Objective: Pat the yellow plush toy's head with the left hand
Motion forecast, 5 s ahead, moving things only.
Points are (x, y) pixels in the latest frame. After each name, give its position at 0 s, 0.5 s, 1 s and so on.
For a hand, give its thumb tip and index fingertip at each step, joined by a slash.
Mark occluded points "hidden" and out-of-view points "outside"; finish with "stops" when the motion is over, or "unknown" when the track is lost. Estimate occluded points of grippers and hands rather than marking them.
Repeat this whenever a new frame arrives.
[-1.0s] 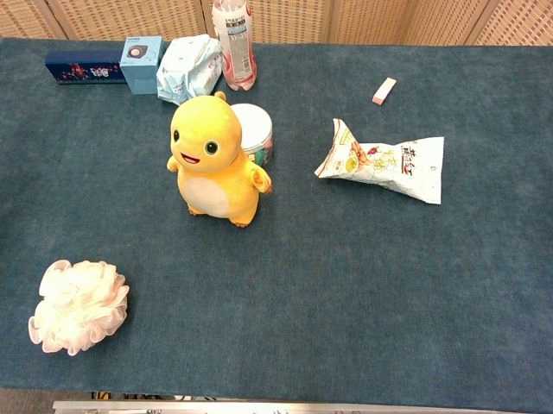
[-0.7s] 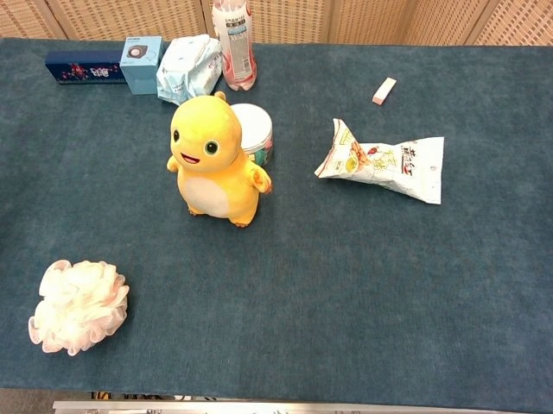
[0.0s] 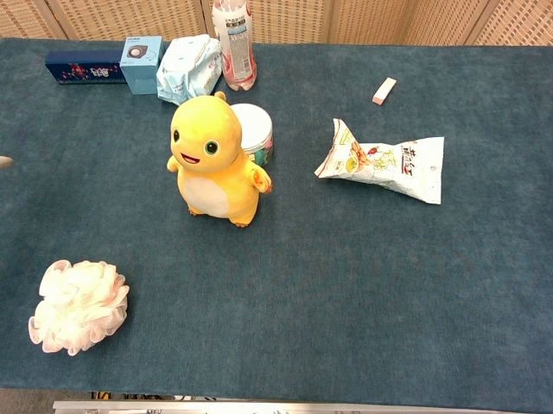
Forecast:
left robot hand: (11, 161)/(0, 78) (106, 128)/(118, 40) (175, 127)/(200, 48) (221, 143)/(243, 70) (237, 138)/(258, 65) (244, 147)/(264, 75) (244, 144)/(262, 72) (247, 136)/(264, 63) (252, 149)/(269, 78) (246, 140)/(259, 74) (242, 131)/(256, 61)

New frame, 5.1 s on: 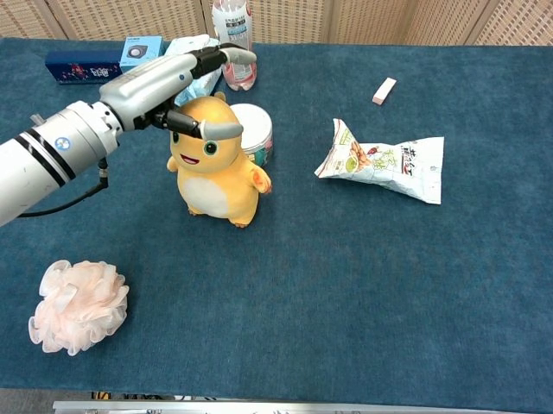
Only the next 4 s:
left robot hand: (241, 129)/(255, 59) (255, 153)/(270, 84) (253, 138)/(264, 69) (256, 141)/(267, 73) (242, 134)/(250, 71) (200, 103)/(205, 32) (83, 104)/(73, 0) outside outside

